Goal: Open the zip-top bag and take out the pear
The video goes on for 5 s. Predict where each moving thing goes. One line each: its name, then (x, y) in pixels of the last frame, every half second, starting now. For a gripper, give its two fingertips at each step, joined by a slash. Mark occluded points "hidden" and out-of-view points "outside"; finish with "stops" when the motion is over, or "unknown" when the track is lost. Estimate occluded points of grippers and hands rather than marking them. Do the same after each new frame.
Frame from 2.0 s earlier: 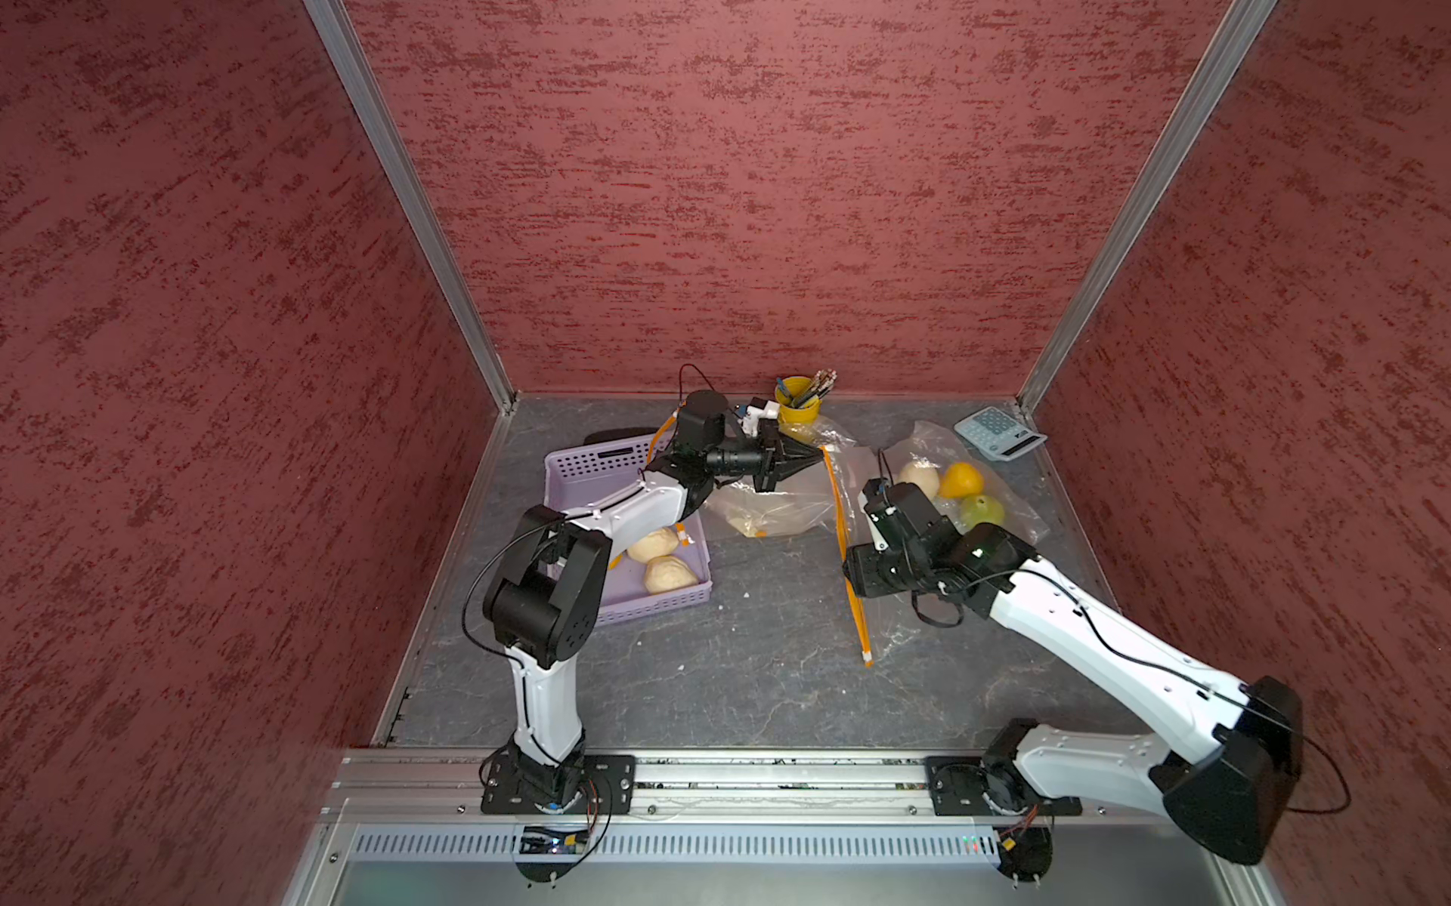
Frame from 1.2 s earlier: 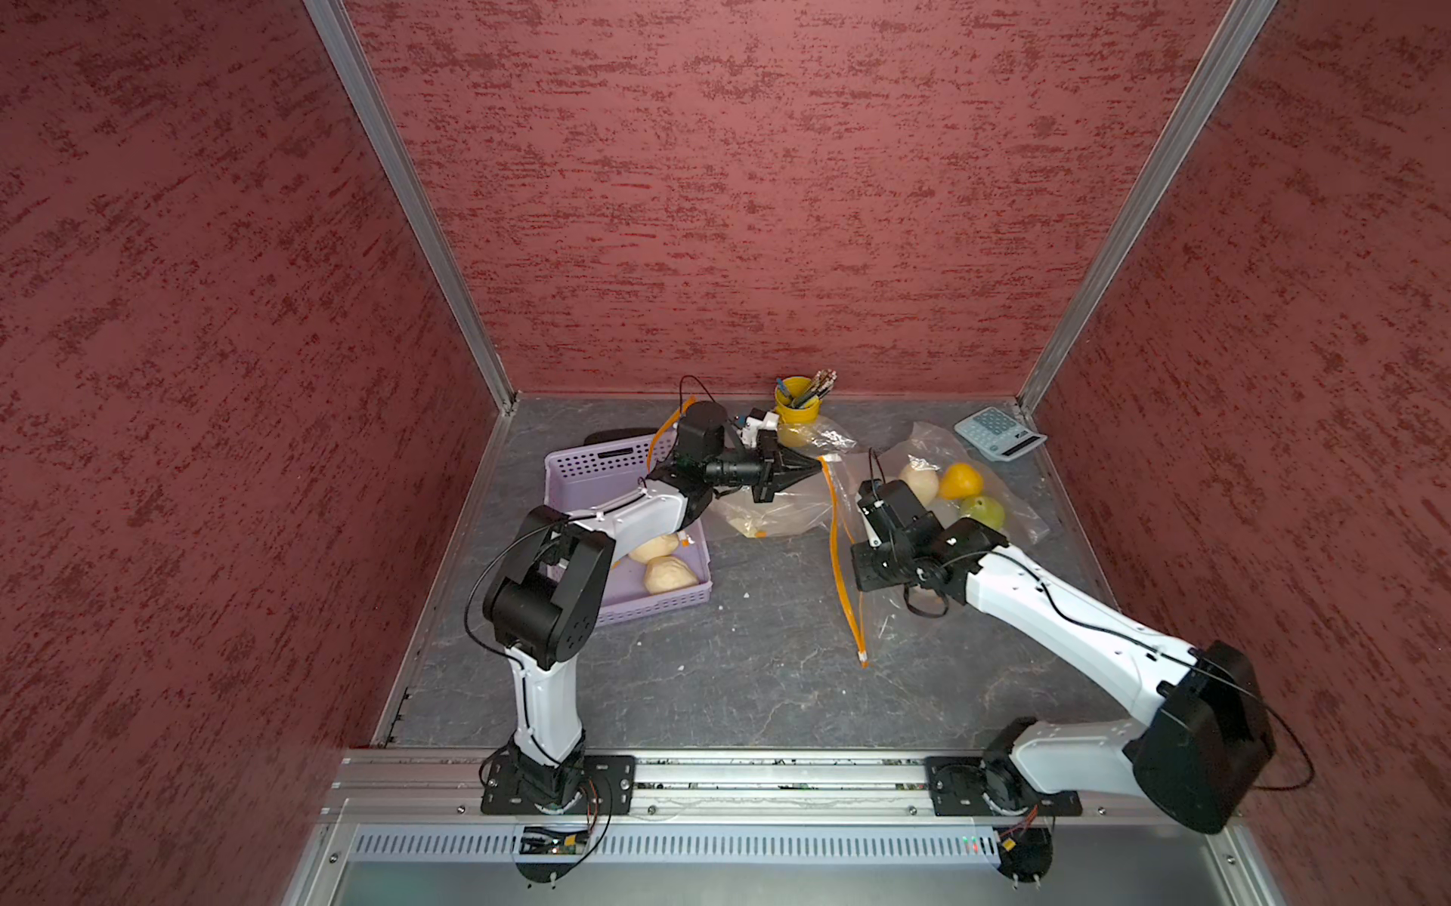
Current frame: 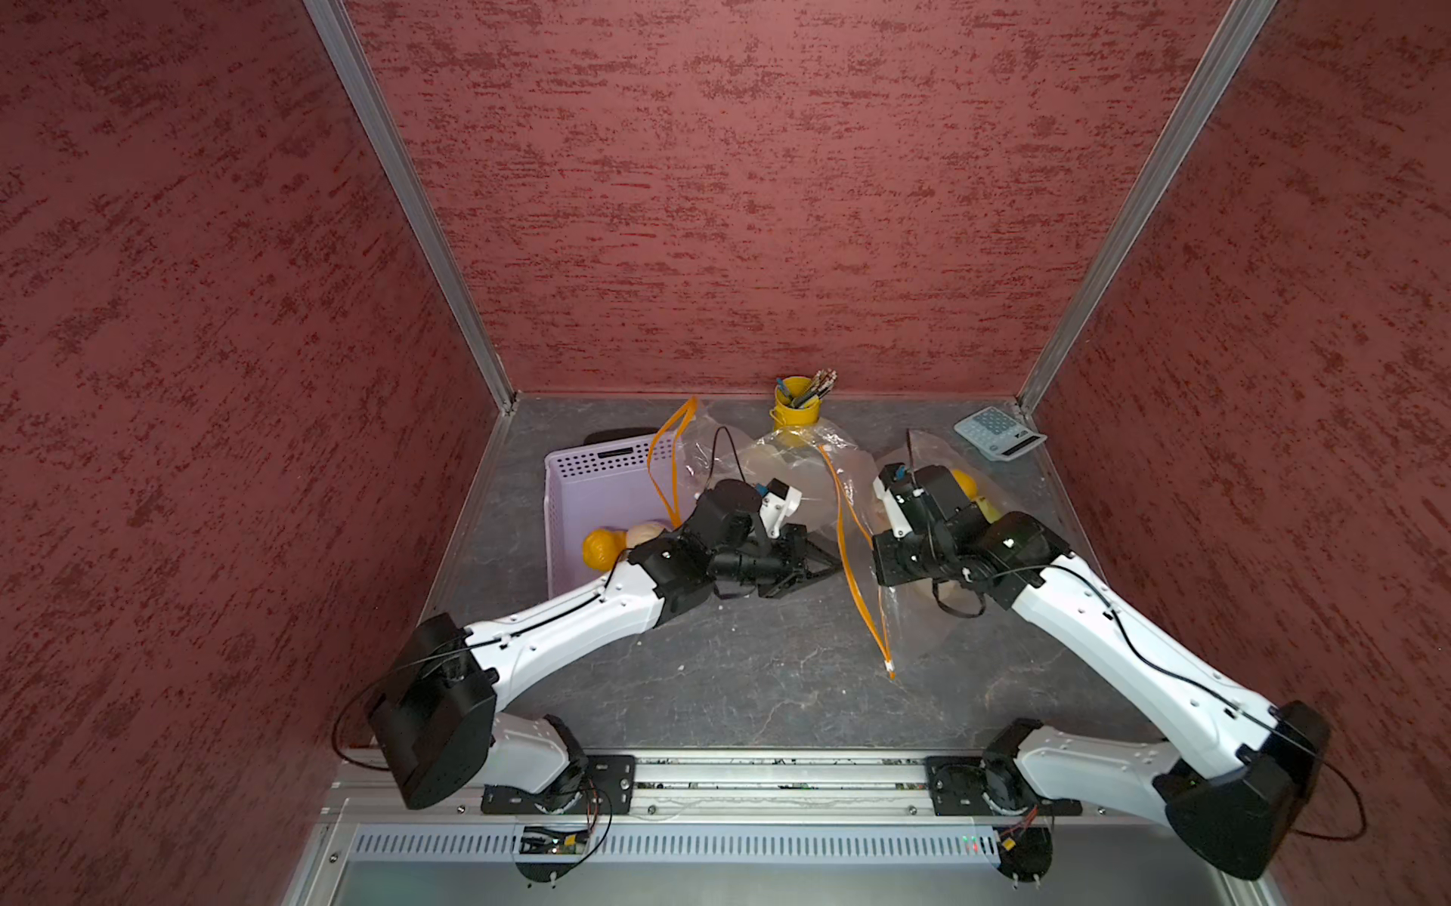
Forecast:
clear zip-top bag with orange zipper and colorful fruit: (925, 544) (919, 555) (909, 572) (898, 575) (899, 575) (902, 575) (902, 575) (896, 582) (873, 607) stops
orange fruit: (959, 485) hidden hidden hidden hidden hidden hidden (954, 578) stops
green fruit: (982, 514) (982, 547) (977, 588) (966, 593) (966, 593) (968, 593) (963, 600) (959, 613) (961, 618) hidden hidden
beige fruit: hidden hidden (896, 615) (896, 618) (896, 618) (896, 618) (886, 615) (866, 612) (857, 622) (860, 636) (862, 650)
robot's left gripper: (840, 566)/(841, 566) (868, 561)/(869, 560) (823, 582)/(824, 582) (786, 529)/(796, 521) (829, 554)/(829, 554) (852, 551)/(856, 546) (853, 566)/(858, 561) (788, 597)/(797, 592) (774, 581)/(786, 575) (792, 578)/(803, 572) (803, 577)/(810, 572)
robot's right gripper: (880, 551)/(880, 551) (879, 553)/(880, 553) (858, 537)/(858, 536) (849, 542)/(849, 542) (851, 542)/(851, 542) (851, 542)/(852, 542) (848, 539)/(848, 539) (854, 511)/(854, 511) (823, 561)/(844, 551) (775, 620)/(811, 598) (770, 612)/(812, 591)

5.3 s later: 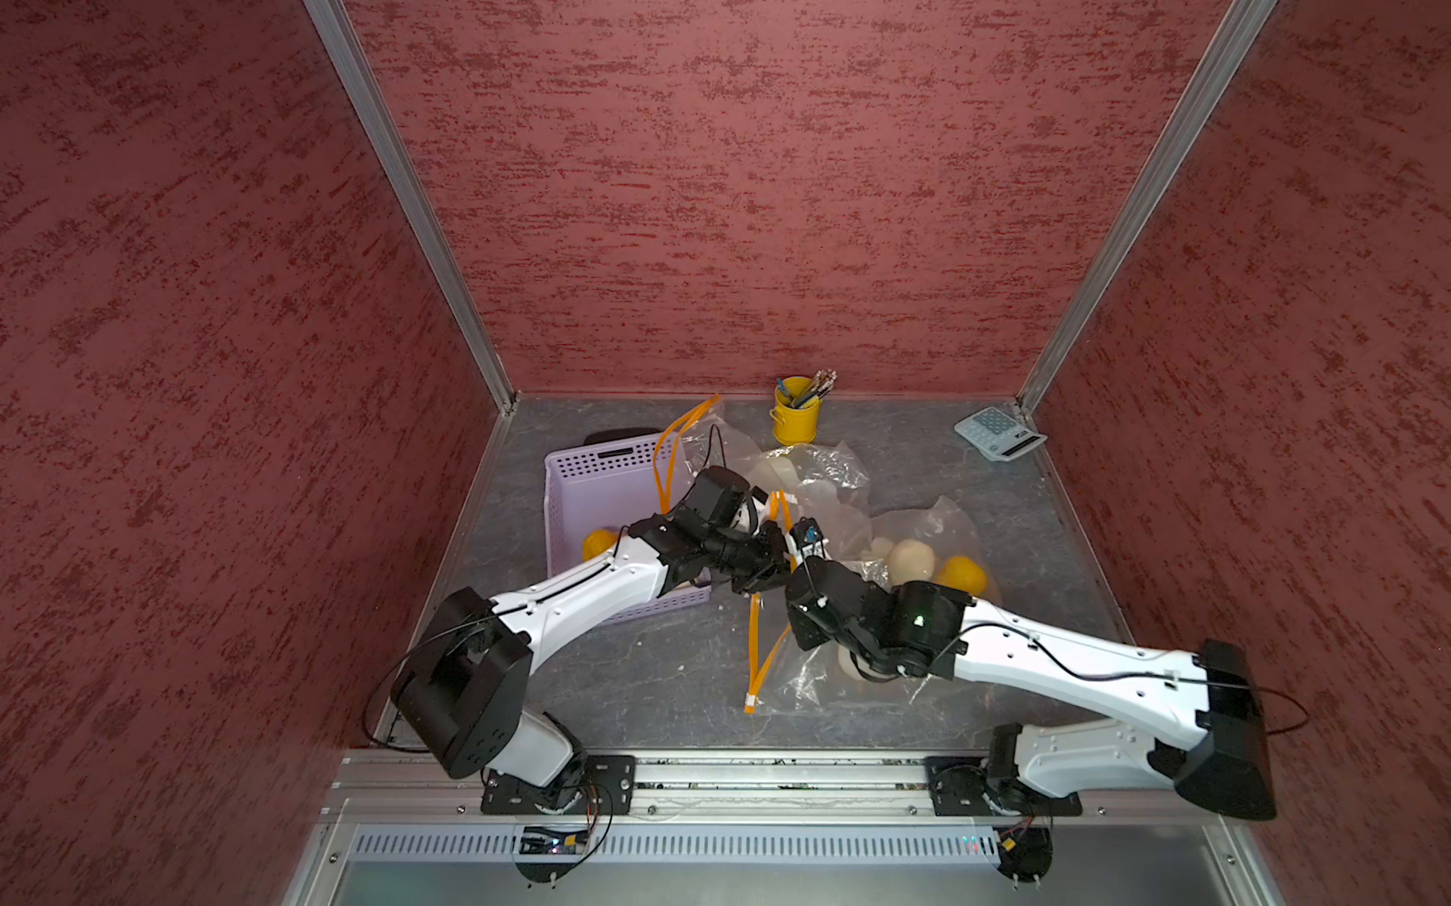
pale yellow pear: (911, 562) hidden hidden hidden hidden hidden (871, 591) (880, 582) (882, 574) (878, 579) (876, 592)
orange fruit: (961, 578) (943, 592) (925, 607) (914, 616) (914, 615) (915, 608) (916, 602) (929, 593) (934, 589) (930, 591) (921, 599)
beige fruit: (864, 659) (852, 660) (839, 661) (832, 661) (832, 660) (830, 656) (828, 651) (838, 634) (838, 624) (841, 627) (841, 641)
robot's left gripper: (807, 576)/(814, 571) (796, 571)/(803, 565) (743, 590)/(753, 586) (753, 538)/(767, 530) (808, 571)/(818, 564) (844, 607)/(851, 602) (845, 629)/(862, 623) (848, 604)/(868, 592) (838, 587)/(858, 574) (852, 580)/(872, 564) (854, 601)/(878, 583)
robot's right gripper: (791, 596)/(804, 591) (810, 572)/(811, 572) (822, 556)/(822, 555) (819, 564)/(820, 563) (819, 565)/(819, 565) (813, 550)/(813, 549) (800, 539)/(801, 539) (898, 492)/(937, 494) (916, 548)/(944, 564) (891, 551)/(903, 559) (884, 561)/(893, 569)

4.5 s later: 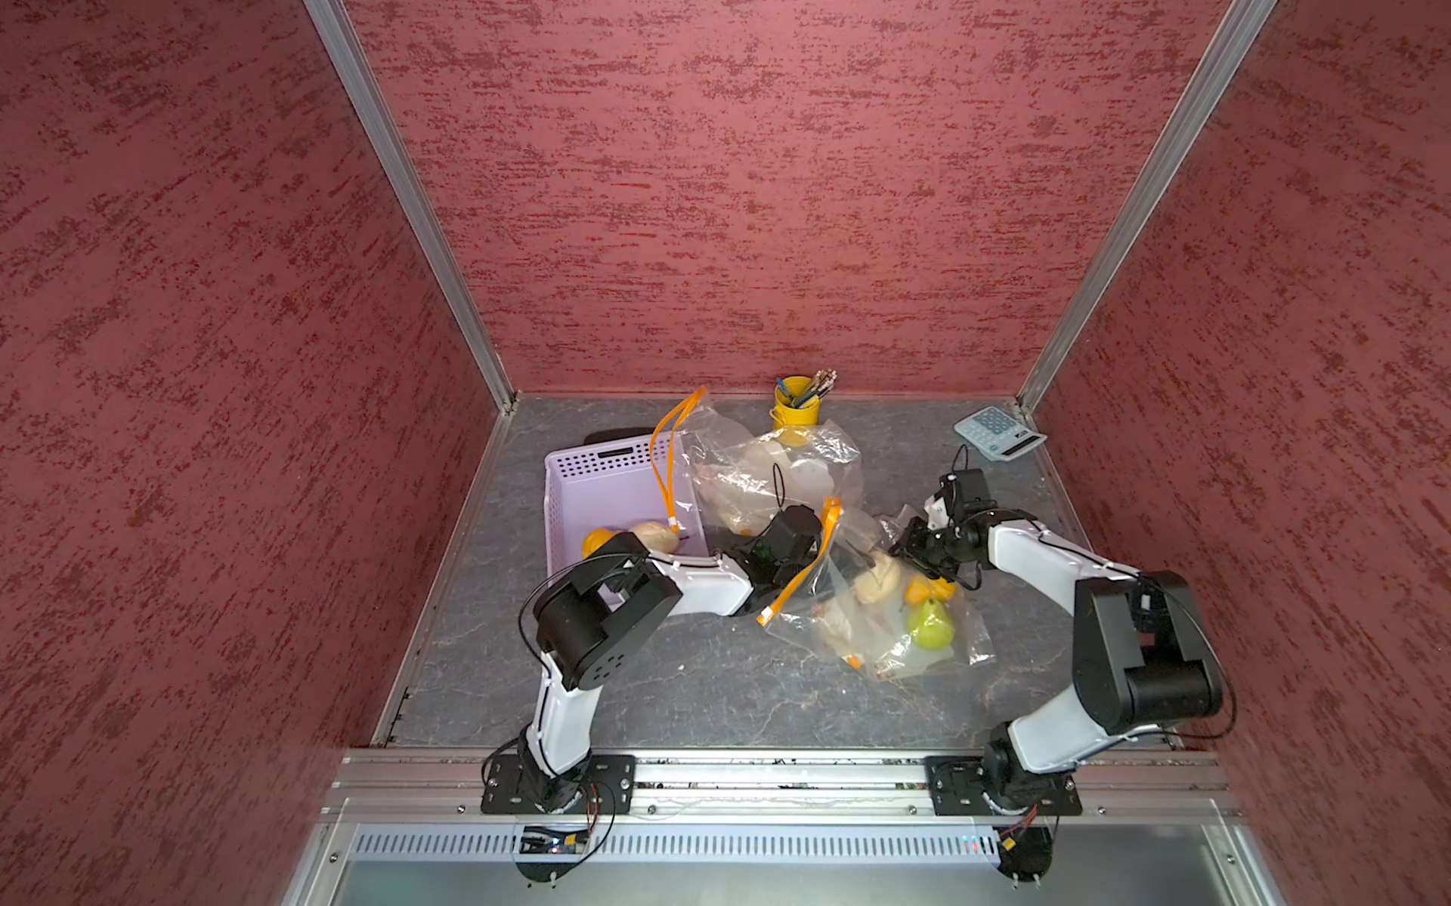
pale yellow pear: (877, 580) (876, 593) (880, 604) (886, 610) (888, 607) (891, 598) (893, 589) (899, 583) (888, 586) (875, 577) (869, 572)
orange fruit: (930, 591) (921, 600) (919, 605) (926, 601) (930, 591) (931, 580) (933, 571) (940, 579) (937, 562) hidden hidden
green fruit: (930, 627) (931, 633) (934, 635) (937, 637) (939, 641) hidden hidden (966, 612) (962, 614) (956, 606) (951, 599)
beige fruit: (841, 627) (841, 642) (846, 652) (851, 656) (855, 654) (865, 647) (874, 640) (865, 623) (864, 630) (860, 628) (856, 620)
robot's left gripper: (854, 580)/(874, 565) (852, 604)/(876, 586) (852, 616)/(876, 589) (863, 621)/(890, 595) (854, 617)/(881, 592) (854, 616)/(880, 591) (860, 604)/(885, 578) (865, 582)/(889, 556) (870, 597)/(898, 573) (857, 601)/(886, 578) (842, 586)/(871, 562)
robot's right gripper: (890, 553)/(901, 561) (884, 561)/(893, 569) (877, 564)/(881, 568) (876, 564)/(881, 570) (920, 556)/(921, 557) (924, 624)/(925, 625) (917, 604)/(925, 610) (940, 550)/(957, 562) (913, 572)/(927, 583) (893, 564)/(905, 574) (889, 554)/(905, 567)

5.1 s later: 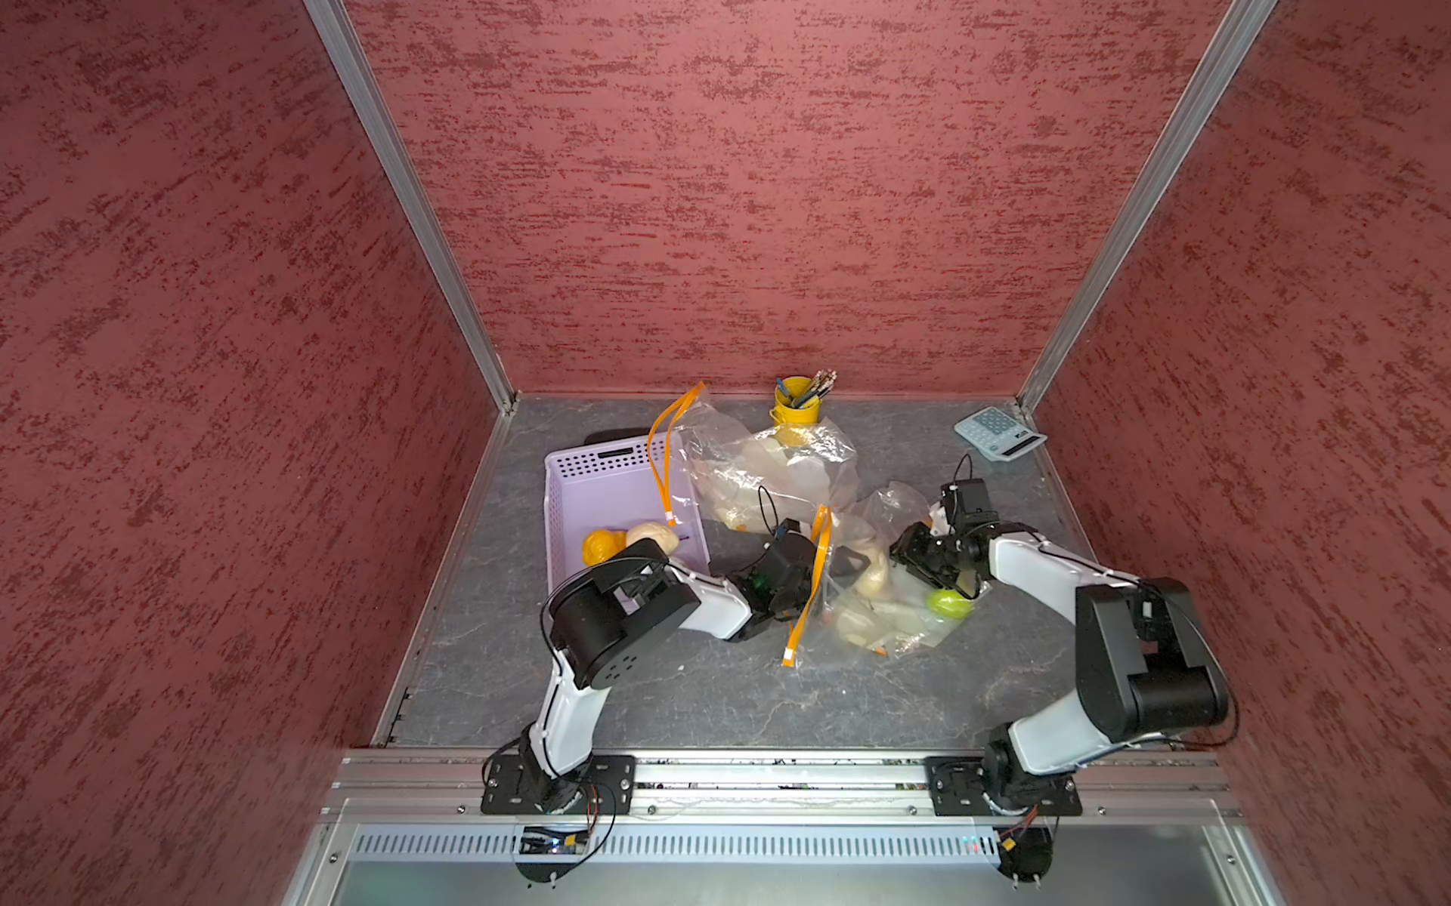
clear zip-top bag with orange zipper and colorful fruit: (882, 578) (875, 569) (869, 567) (862, 566) (857, 566) (834, 575) (831, 568) (822, 557) (821, 552) (810, 538) (806, 514)
pale yellow pear: (868, 571) (862, 566) (853, 563) (847, 559) (843, 555) (814, 562) (824, 550) (823, 538) (813, 532) (799, 510) (804, 485)
orange fruit: hidden (893, 530) (882, 528) (877, 528) (877, 530) (864, 541) (870, 556) (873, 564) hidden hidden hidden
green fruit: (950, 598) (936, 584) (929, 578) (924, 580) (921, 589) (905, 589) (907, 600) (902, 603) (895, 604) (856, 596) (837, 590)
beige fruit: (855, 618) (852, 614) (847, 610) (842, 608) (839, 605) (812, 612) (814, 600) (816, 590) (816, 587) (803, 581) (808, 570)
clear zip-top bag with orange zipper and pale contents: (753, 467) (750, 464) (744, 461) (740, 458) (737, 453) (732, 446) stops
robot's left gripper: (841, 585)/(868, 561) (842, 580)/(869, 555) (833, 583)/(863, 559) (829, 582)/(854, 560) (832, 564)/(855, 542) (807, 573)/(826, 548) (823, 556)/(839, 530) (823, 552)/(841, 528) (823, 553)/(842, 529) (799, 519)/(811, 494) (813, 493)/(812, 462)
robot's right gripper: (888, 551)/(907, 566) (869, 544)/(888, 555) (849, 545)/(865, 552) (846, 544)/(858, 551) (882, 543)/(884, 545) (892, 531)/(910, 539) (871, 528)/(897, 524) (833, 570)/(858, 548) (821, 556)/(823, 555) (860, 557)/(861, 556) (874, 554)/(875, 554)

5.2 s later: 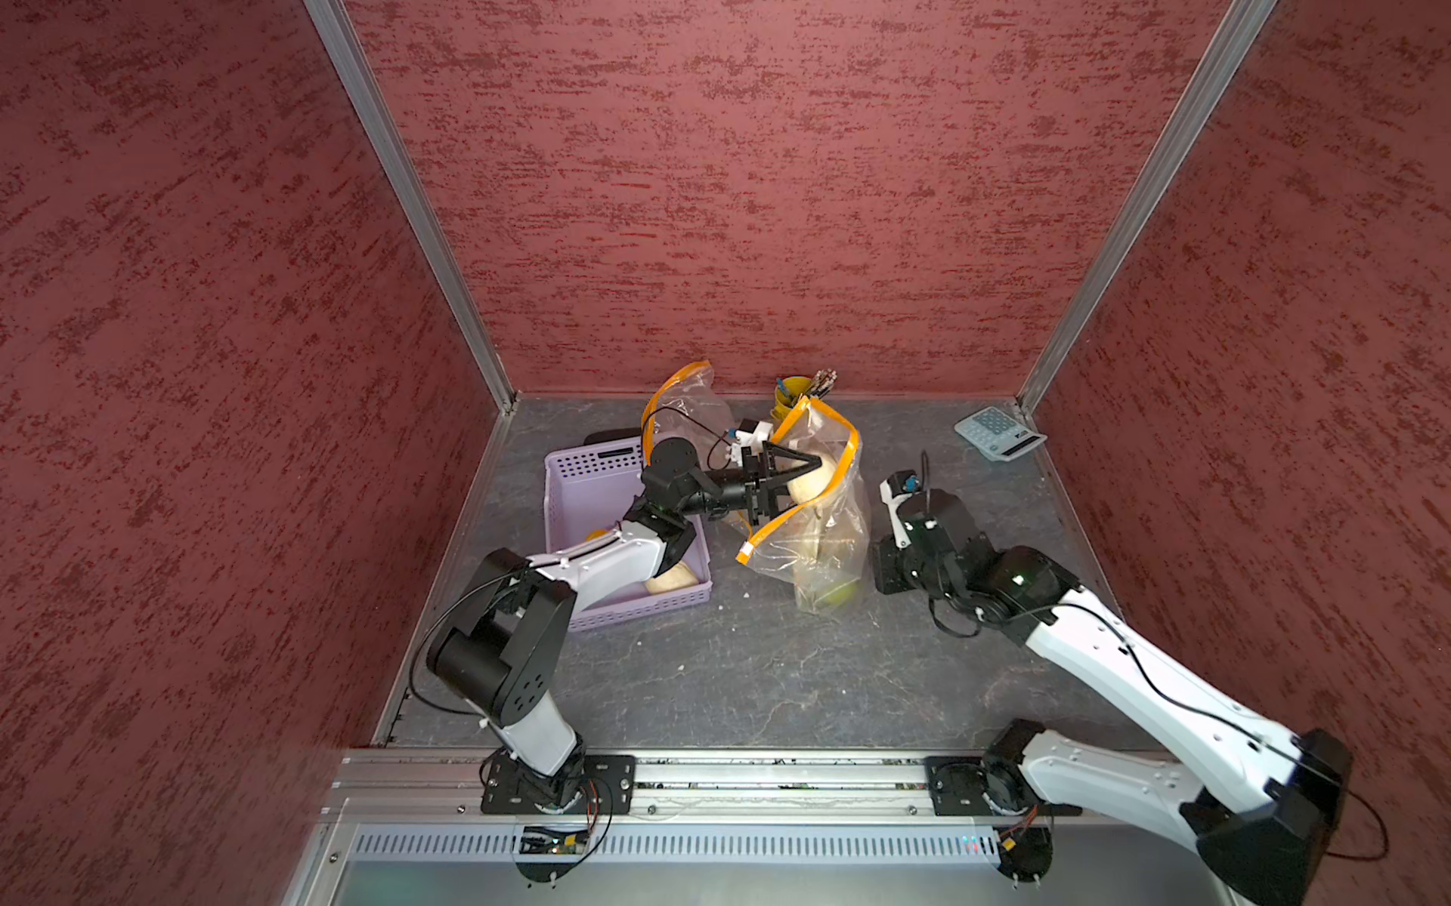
clear zip-top bag with orange zipper and colorful fruit: (807, 505) (796, 498) (810, 510) (825, 521) (810, 516) (810, 488) (813, 473) (816, 471) (787, 496) (736, 531) (706, 546)
pale yellow pear: (809, 478) (807, 476) (822, 485) (837, 494) (833, 484) (820, 435) (825, 408) (839, 405) (782, 446) (722, 487) (666, 509)
orange fruit: hidden hidden hidden hidden hidden (809, 476) (814, 471) (823, 464) (769, 494) (756, 523) (761, 531)
green fruit: (837, 589) (789, 544) (800, 537) (812, 530) hidden hidden hidden hidden hidden (723, 531) (719, 537)
beige fruit: (814, 566) (782, 562) (784, 555) (787, 548) (781, 550) (776, 514) (777, 494) (782, 492) (741, 523) (693, 560) (680, 568)
robot's left gripper: (818, 493)/(819, 463) (803, 485)/(828, 474) (807, 487)/(842, 486) (820, 481)/(858, 486) (817, 486)/(850, 497) (825, 430)/(848, 428) (782, 406)/(788, 387) (842, 409)/(839, 390) (780, 451)/(792, 434) (718, 492)/(728, 469) (667, 523)/(659, 491)
robot's right gripper: (874, 549)/(878, 548) (855, 489)/(895, 478) (859, 456)/(905, 445) (837, 442)/(890, 438) (870, 459)/(890, 459) (879, 474)/(887, 474) (887, 447)/(889, 447) (889, 460)/(894, 460) (886, 465)/(890, 465) (830, 490)/(830, 490) (794, 497)/(794, 497)

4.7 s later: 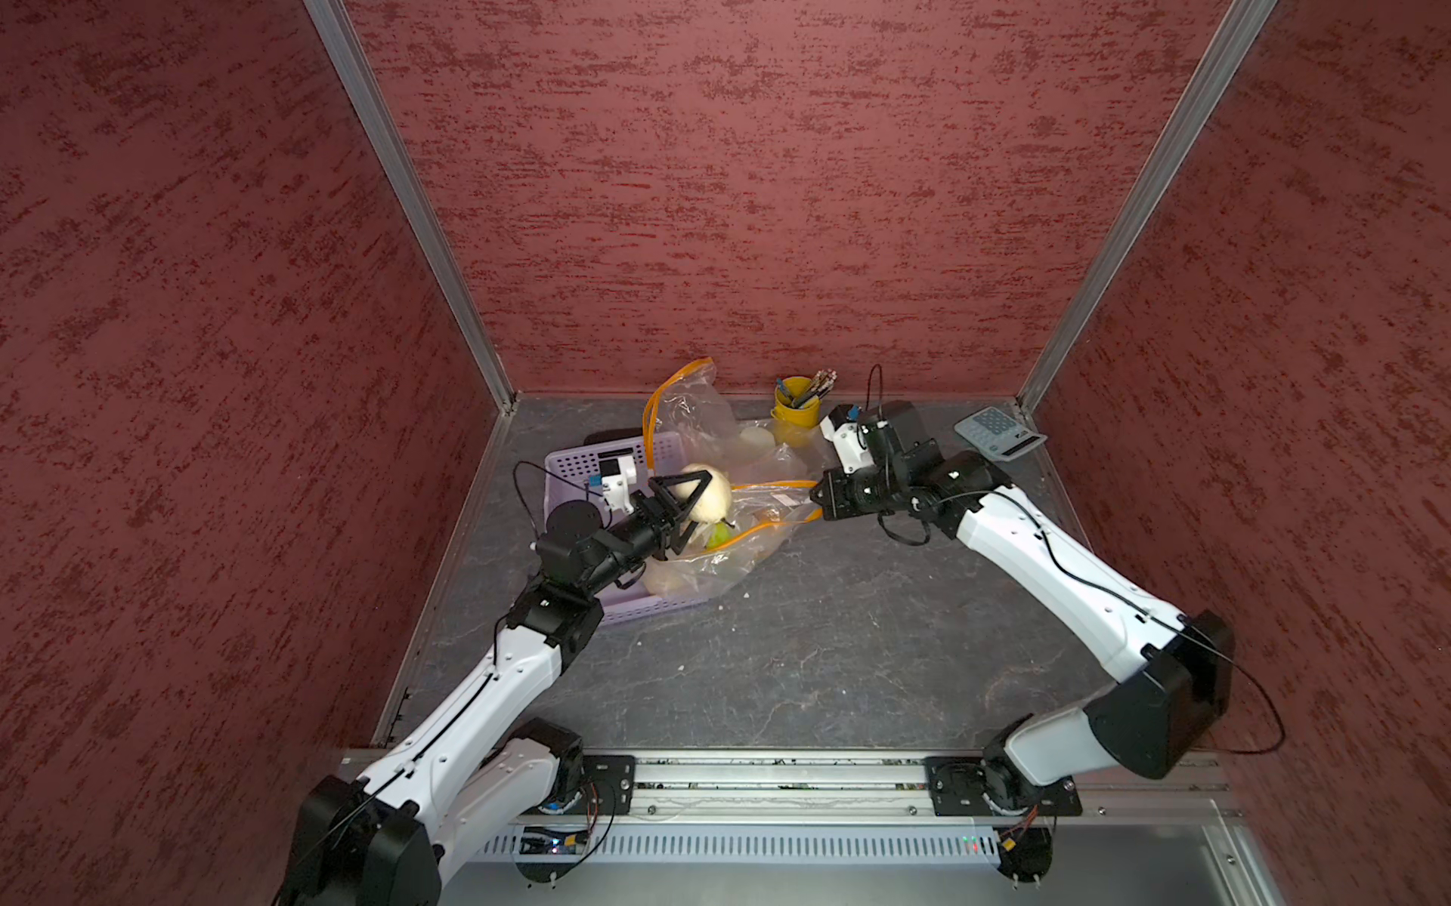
clear zip-top bag with orange zipper and colorful fruit: (721, 539) (696, 550) (696, 548) (757, 507) (877, 458) (880, 503) (873, 483) (879, 476) (891, 478) (890, 491) (889, 501)
pale yellow pear: (703, 494) (642, 519) (617, 512) hidden (603, 510) (605, 521) stops
orange fruit: (757, 525) (764, 535) (762, 532) (773, 535) (896, 512) (939, 510) hidden hidden hidden hidden hidden
green fruit: (719, 537) (719, 537) (721, 537) (739, 532) (875, 544) (934, 548) hidden hidden (940, 546) stops
beige fruit: (682, 566) (678, 569) (678, 569) (707, 535) (843, 507) (889, 516) hidden hidden (883, 514) (879, 525) (875, 535)
clear zip-top bag with orange zipper and pale contents: (728, 442) (728, 442) (728, 442) (728, 442) (741, 467) stops
robot's left gripper: (703, 502)/(707, 476) (633, 523)/(615, 481) (618, 524)/(601, 475) (712, 468)/(718, 425) (887, 405)/(904, 373) (806, 495)/(825, 462) (789, 506)/(815, 477) (759, 513)/(787, 488) (776, 486)/(805, 472) (859, 490)/(877, 476) (872, 505)/(882, 498)
robot's right gripper: (818, 491)/(818, 491) (785, 496)/(785, 496) (781, 496)/(782, 496) (855, 465)/(855, 465) (962, 331)/(962, 331) (853, 448)/(895, 446) (853, 514)/(900, 512) (827, 473)/(882, 477) (886, 464)/(886, 464) (892, 494)/(893, 494) (881, 499)/(882, 499)

